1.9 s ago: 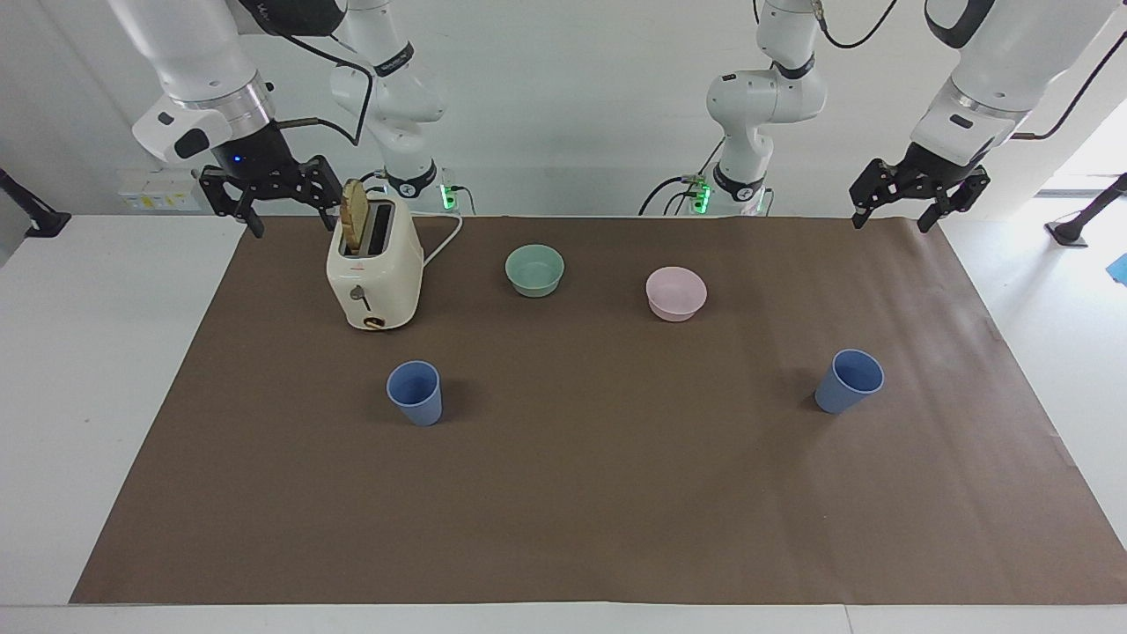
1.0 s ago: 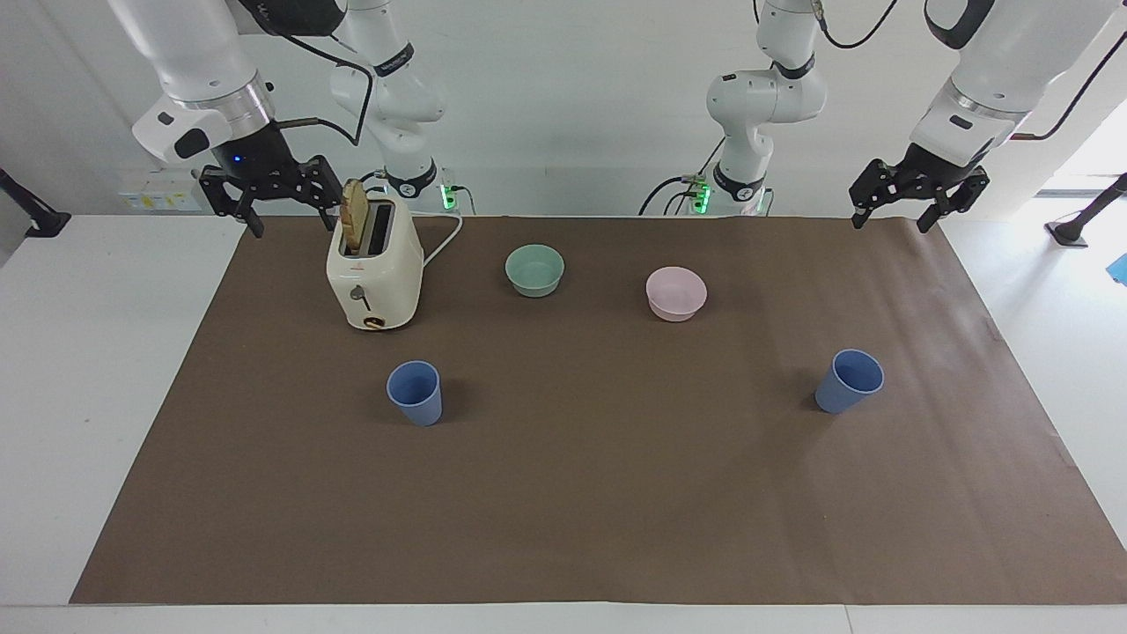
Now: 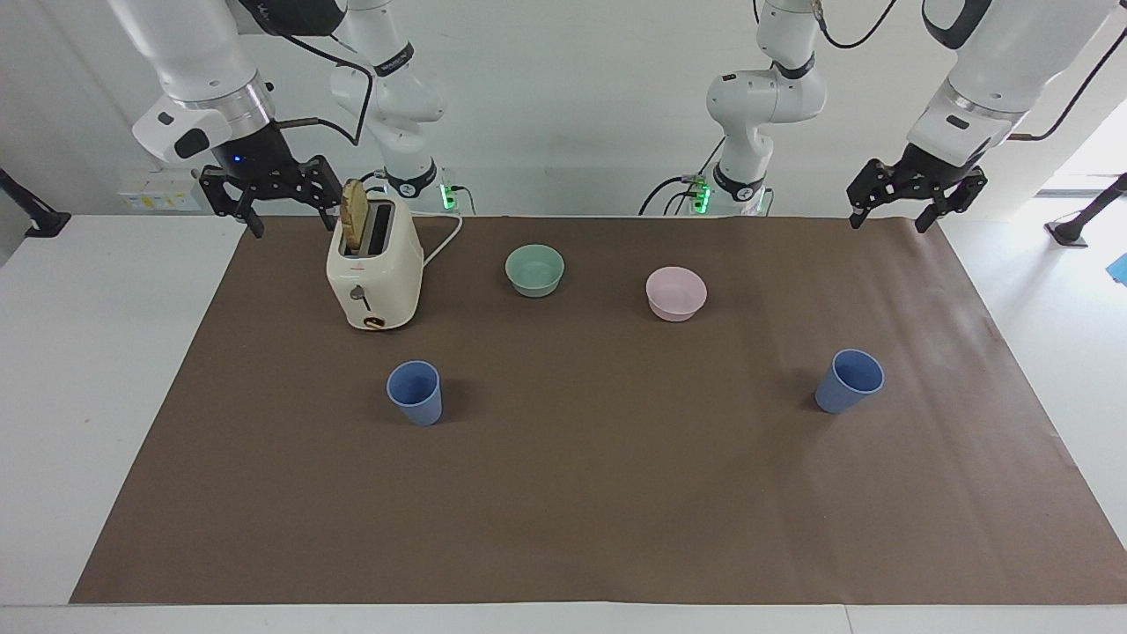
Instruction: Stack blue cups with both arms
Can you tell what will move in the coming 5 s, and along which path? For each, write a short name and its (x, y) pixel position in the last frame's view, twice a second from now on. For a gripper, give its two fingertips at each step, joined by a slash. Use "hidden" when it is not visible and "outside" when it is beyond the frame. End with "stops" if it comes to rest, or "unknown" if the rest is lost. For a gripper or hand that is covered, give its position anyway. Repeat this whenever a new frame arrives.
blue cup: (849, 380) (849, 380) (849, 380) (849, 380) (849, 380) (849, 380) (848, 380) (850, 382) (740, 371) (637, 357) (612, 362)
robot's left gripper: (858, 225)/(919, 228) (856, 225)/(918, 228) (858, 234)/(920, 237) (882, 304)/(938, 302) (859, 353)/(909, 350) (860, 374)/(907, 369) (858, 376)/(874, 374) (874, 379)/(876, 379) (768, 369)/(770, 368) (653, 351)/(655, 350) (632, 359)/(634, 359)

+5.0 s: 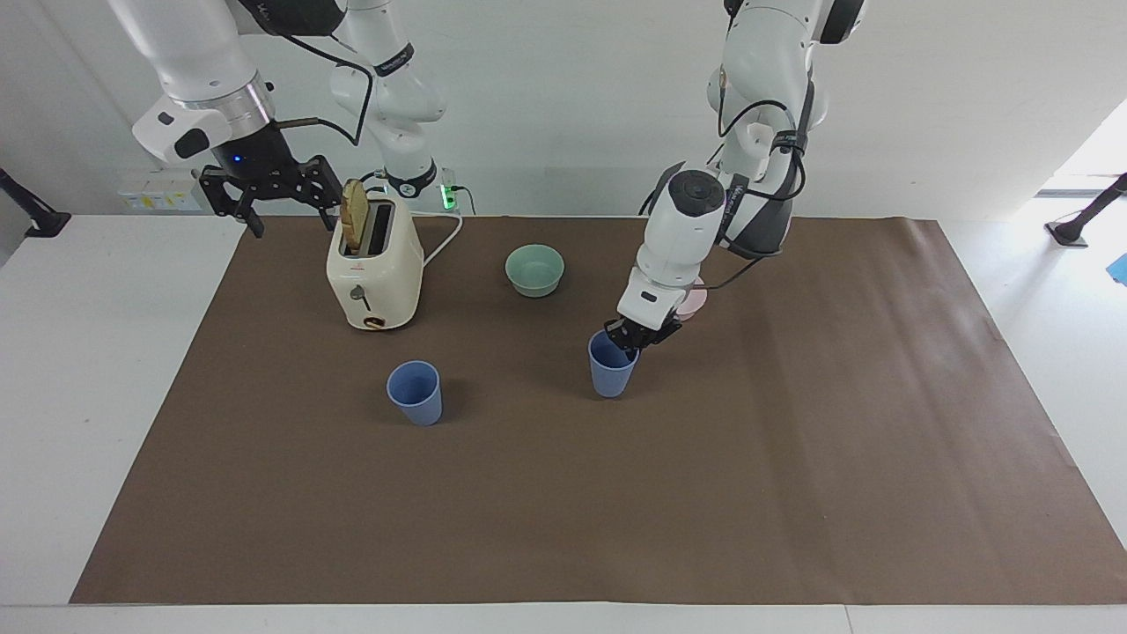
blue cup: (414, 393) (414, 393) (414, 393) (414, 393) (414, 393) (414, 393) (414, 393) (414, 393) (416, 392) (436, 378) (496, 353)
robot's left gripper: (631, 359)/(633, 359) (621, 358)/(623, 357) (610, 361)/(625, 359) (624, 359)/(672, 350) (712, 331)/(763, 322) (787, 311)/(842, 307) (842, 287)/(900, 290) (862, 239)/(927, 243) (864, 218)/(930, 222) (868, 206)/(934, 209) (866, 205)/(931, 209)
robot's right gripper: (262, 233)/(328, 227) (262, 233)/(328, 227) (262, 233)/(328, 227) (267, 231)/(332, 225) (296, 288)/(357, 280) (336, 355)/(391, 344) (349, 386)/(403, 374) (352, 397)/(403, 386) (386, 395)/(396, 393) (405, 386)/(408, 385) (459, 351)/(462, 351)

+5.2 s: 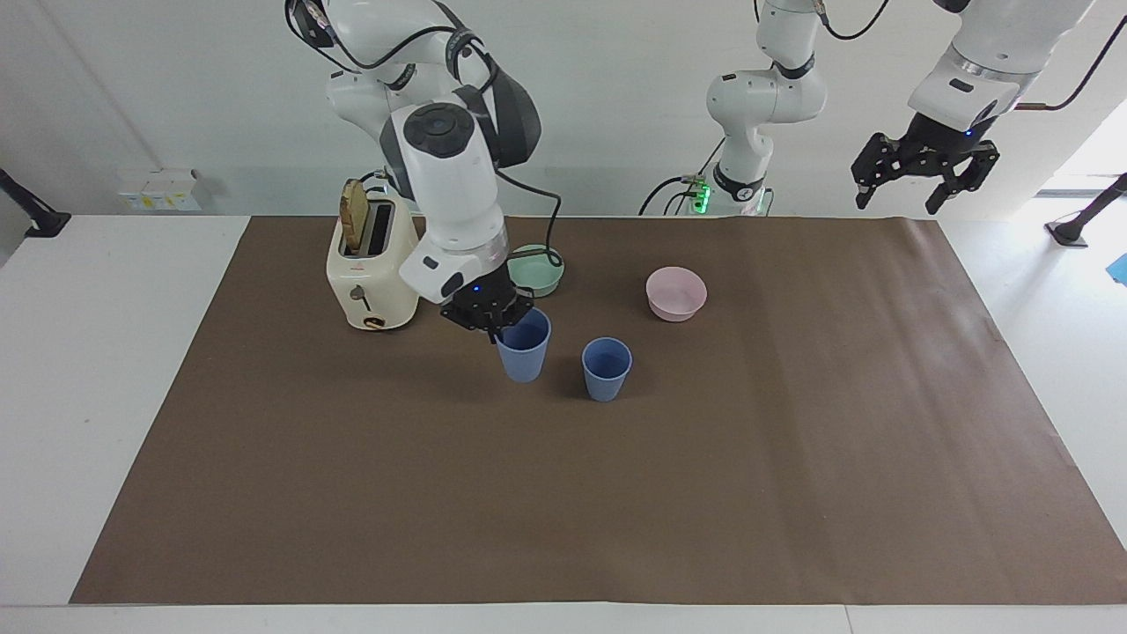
blue cup: (521, 343) (577, 334) (607, 331) (604, 340) (606, 340) (606, 341) (608, 348) (608, 360) stops
robot's right gripper: (494, 340)/(497, 340) (553, 325)/(555, 325) (580, 329)/(583, 329) (578, 339)/(580, 338) (580, 339)/(582, 338) (580, 338)/(583, 338) (581, 346)/(584, 345) (573, 354)/(594, 350) (548, 356)/(602, 347) (470, 341)/(529, 337) (361, 301)/(426, 299)

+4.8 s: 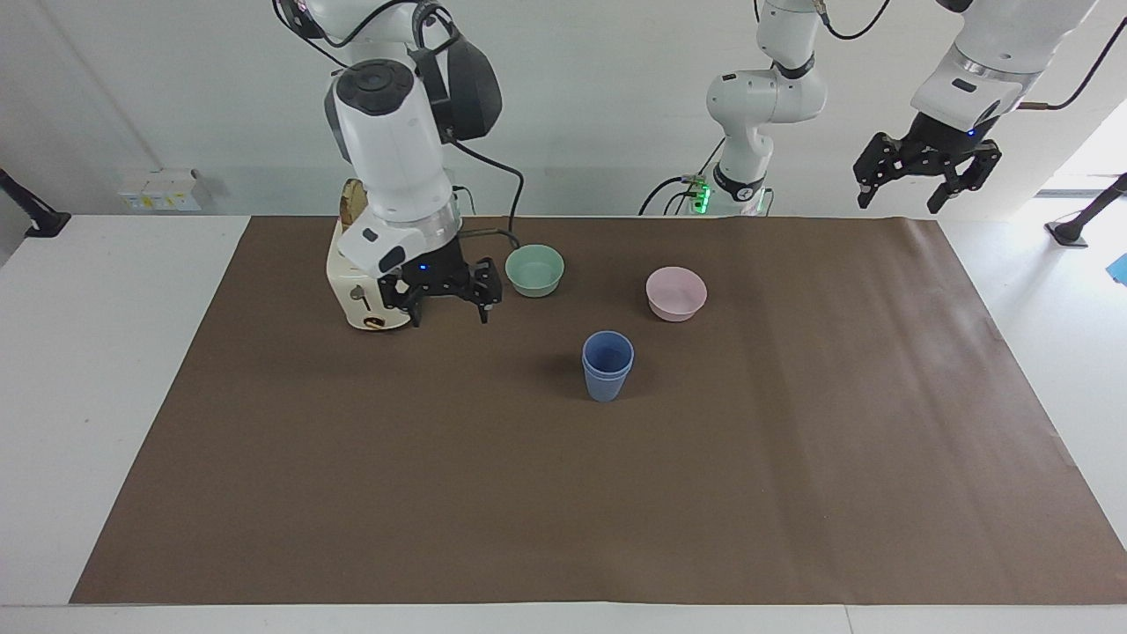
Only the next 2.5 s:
robot's right gripper: (417, 322)/(479, 319) (322, 276)/(389, 277) (288, 244)/(357, 246) (258, 214)/(328, 221) (262, 214)/(332, 219) (271, 216)/(339, 218)

